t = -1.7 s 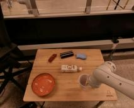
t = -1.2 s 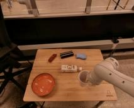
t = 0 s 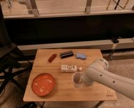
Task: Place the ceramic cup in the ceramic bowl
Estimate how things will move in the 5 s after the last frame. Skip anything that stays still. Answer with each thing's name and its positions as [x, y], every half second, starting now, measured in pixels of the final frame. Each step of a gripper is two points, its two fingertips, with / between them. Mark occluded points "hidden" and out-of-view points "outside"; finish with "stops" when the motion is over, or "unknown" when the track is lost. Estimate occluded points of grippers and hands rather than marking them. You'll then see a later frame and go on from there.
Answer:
white ceramic cup: [78, 80] [73, 80] [69, 78] [67, 75] [65, 73] [64, 72] [61, 75] [59, 77] stops
robot's right gripper: [83, 85]/[82, 85] [78, 85]/[77, 85] [74, 83]/[74, 82] [72, 81]/[71, 80] [70, 78]/[69, 78] [71, 77]/[70, 76] [66, 80]/[65, 80] stops

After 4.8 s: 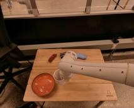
white ceramic cup: [59, 77] [59, 78] [63, 78] [62, 79] [58, 80] [54, 81] [52, 82] [50, 82] [47, 83] [43, 84] [40, 83]
robot's right gripper: [66, 81]/[65, 81] [64, 82]/[63, 82] [69, 82]/[68, 82] [67, 83]/[67, 83] [64, 85]/[63, 85] [59, 86]/[58, 86] [57, 87]/[56, 86] [54, 88]/[53, 87] [51, 89]/[50, 88] [47, 89]/[46, 89] [44, 88]/[44, 88]

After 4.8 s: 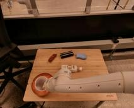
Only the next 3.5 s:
white ceramic cup: [41, 84] [39, 83] [37, 83] [38, 81] [39, 80] [40, 78] [41, 79] [41, 80]
robot's right gripper: [45, 89]/[44, 88] [43, 88]/[43, 87] [42, 87]/[41, 86] [42, 85]/[41, 85] [44, 83]/[43, 82] [48, 85]/[41, 81] [51, 86]/[38, 79] [51, 86]/[37, 80]

